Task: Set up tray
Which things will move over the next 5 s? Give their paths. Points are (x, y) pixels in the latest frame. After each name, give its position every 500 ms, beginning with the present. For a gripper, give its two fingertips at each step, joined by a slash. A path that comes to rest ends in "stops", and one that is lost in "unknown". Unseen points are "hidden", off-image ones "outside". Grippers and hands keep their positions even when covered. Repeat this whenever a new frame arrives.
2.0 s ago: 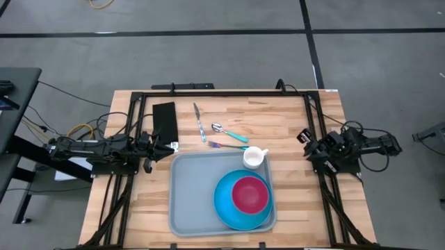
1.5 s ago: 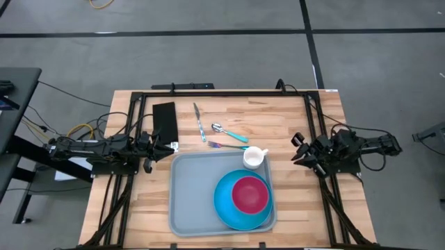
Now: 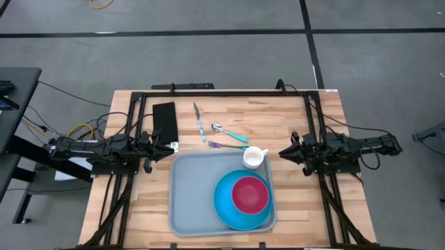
robot's left gripper: (174, 151)/(173, 152) (174, 151)/(173, 152) (174, 151)/(173, 152) (174, 151)/(173, 152) (174, 151)/(173, 152) (174, 151)/(173, 152) (174, 151)/(173, 152) (174, 148)/(174, 148) (168, 136)/(168, 136) (175, 129)/(178, 131) (176, 135)/(180, 137)

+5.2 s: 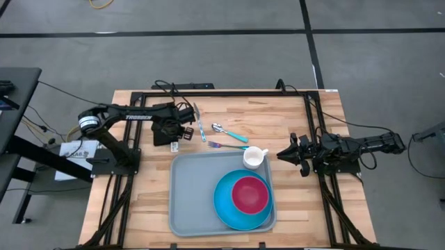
black folded napkin: (165, 124) (165, 124) (165, 124) (164, 126) (169, 135) (179, 160) (185, 180) (189, 192) stops
robot's left gripper: (175, 134)/(180, 135) (174, 136)/(179, 138) (176, 139)/(179, 140) (172, 141)/(172, 141) (175, 146)/(175, 146) (189, 164)/(189, 164) (201, 192)/(201, 192) (199, 201)/(200, 201) (199, 204)/(199, 204) (197, 204)/(200, 204) (204, 211)/(208, 212)

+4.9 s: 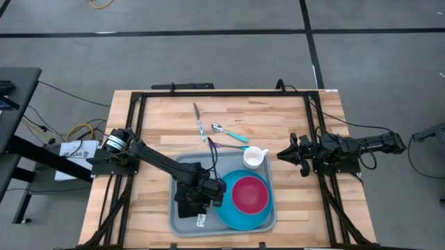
robot's left gripper: (201, 209)/(205, 210) (214, 196)/(217, 196) (222, 140)/(225, 140) (218, 134)/(219, 137) (217, 135)/(217, 138) (222, 140)/(221, 143) (227, 141)/(227, 145) (226, 143)/(226, 147) (227, 145)/(227, 149) (227, 144)/(227, 144) (223, 142)/(223, 142)

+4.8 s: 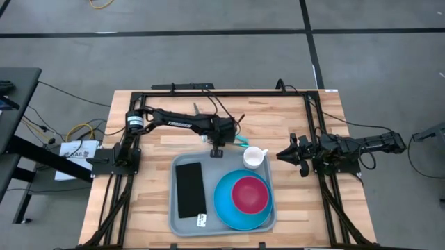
iridescent fork: (227, 143) (224, 142) (221, 138) (212, 143) (205, 148) (198, 160) (197, 169) stops
robot's left gripper: (225, 143)/(225, 143) (222, 141)/(222, 141) (214, 139)/(214, 139) (206, 147)/(206, 147) (203, 144)/(203, 145) (197, 159)/(197, 159) (192, 166)/(192, 166) (207, 160)/(207, 161) (205, 165)/(205, 170) (199, 170)/(199, 174) (198, 172)/(198, 175)

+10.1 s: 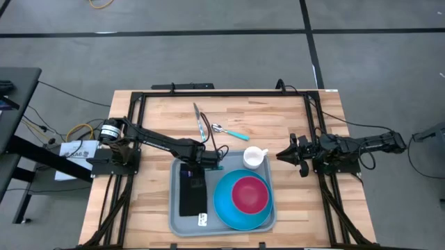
iridescent fork: (201, 171) (200, 171) (200, 171) (200, 171) (200, 171) (200, 171) (200, 171) (200, 171) (196, 171) (191, 173) hidden
robot's left gripper: (201, 173)/(201, 173) (200, 173)/(200, 173) (199, 173)/(199, 174) (199, 172)/(200, 175) (208, 168)/(208, 171) (208, 168)/(208, 171) (208, 169)/(208, 172) (208, 171)/(208, 171) (206, 169)/(206, 169) (196, 185)/(196, 185) (176, 202)/(176, 202)

